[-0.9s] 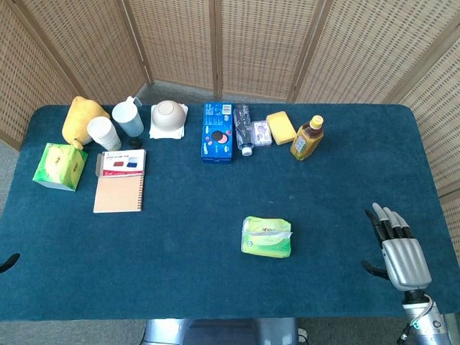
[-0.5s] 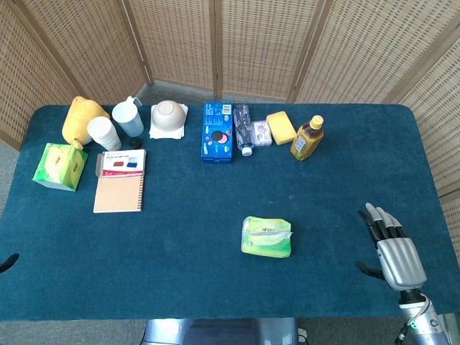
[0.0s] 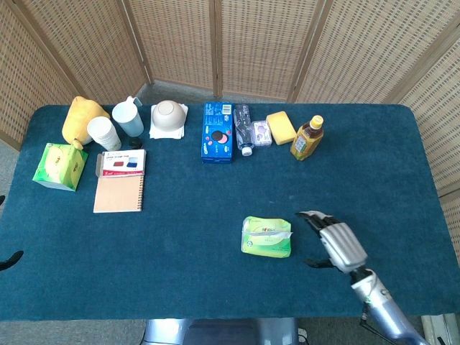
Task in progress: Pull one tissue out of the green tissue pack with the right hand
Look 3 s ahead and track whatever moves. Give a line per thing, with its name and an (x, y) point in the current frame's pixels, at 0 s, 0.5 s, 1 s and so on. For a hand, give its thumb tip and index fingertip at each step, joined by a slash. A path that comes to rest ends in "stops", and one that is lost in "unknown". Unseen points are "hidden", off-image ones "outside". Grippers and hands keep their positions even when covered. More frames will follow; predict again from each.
white tissue: (267, 234) (266, 231) (266, 224) (271, 206) (296, 194) (276, 188) (265, 193)
right hand: (304, 262)/(295, 214) (283, 236)/(280, 218) (274, 222)/(273, 215) (282, 192)/(280, 186) (307, 172)/(307, 165) (282, 180)/(280, 173) (270, 194)/(263, 164)

